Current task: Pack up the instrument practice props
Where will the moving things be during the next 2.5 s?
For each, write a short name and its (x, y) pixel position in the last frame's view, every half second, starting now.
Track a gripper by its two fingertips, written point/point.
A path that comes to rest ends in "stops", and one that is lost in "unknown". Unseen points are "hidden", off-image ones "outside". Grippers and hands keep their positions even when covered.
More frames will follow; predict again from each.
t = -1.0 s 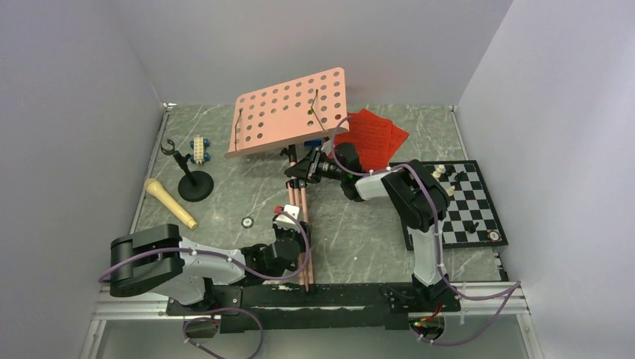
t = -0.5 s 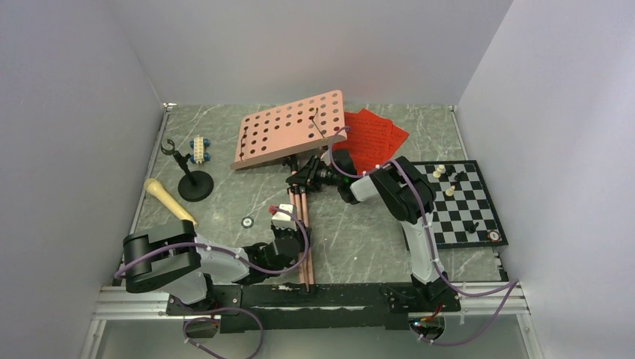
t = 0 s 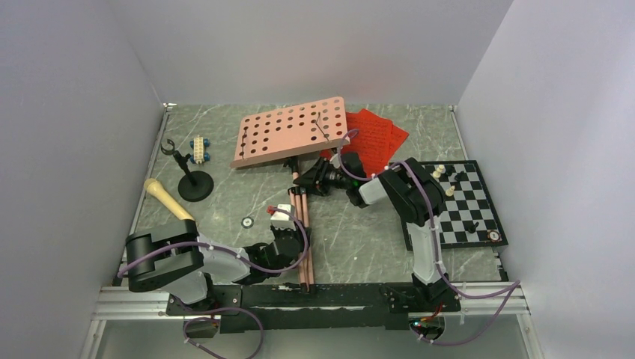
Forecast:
robot's left gripper: (299, 228)/(310, 229) (294, 229)/(304, 230) (292, 230)/(302, 231) (274, 229)/(300, 234) (252, 230)/(279, 231) (229, 230)/(259, 224)
robot's right gripper: (293, 182)/(297, 187) (304, 187)/(313, 196) (326, 224)/(339, 226) (335, 223)/(350, 220) (351, 214)/(372, 210) (362, 198)/(388, 201)

